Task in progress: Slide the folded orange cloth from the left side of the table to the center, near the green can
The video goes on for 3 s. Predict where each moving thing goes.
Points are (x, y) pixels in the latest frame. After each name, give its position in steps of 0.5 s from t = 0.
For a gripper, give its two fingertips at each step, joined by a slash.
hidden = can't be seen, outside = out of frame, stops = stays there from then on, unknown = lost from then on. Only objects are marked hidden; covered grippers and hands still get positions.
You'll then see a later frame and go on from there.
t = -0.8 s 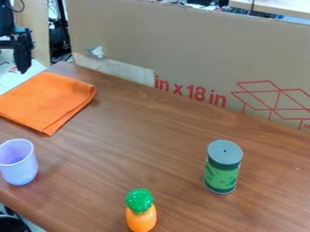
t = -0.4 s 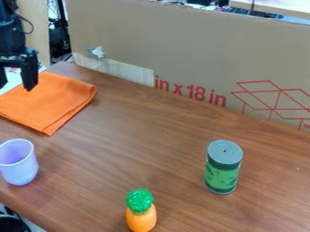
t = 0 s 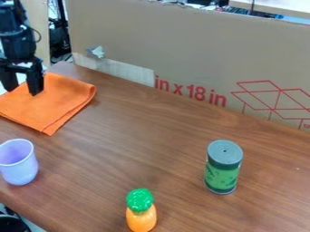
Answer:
folded orange cloth: (44, 101) (46, 101) (61, 108) (90, 125) (109, 132) (127, 137) (141, 143)
black robot gripper: (11, 91)/(35, 95) (29, 97)/(50, 104) (48, 105)/(66, 113) (76, 120)/(95, 130) (94, 127)/(115, 136) (110, 132)/(131, 140) (124, 136)/(143, 145)

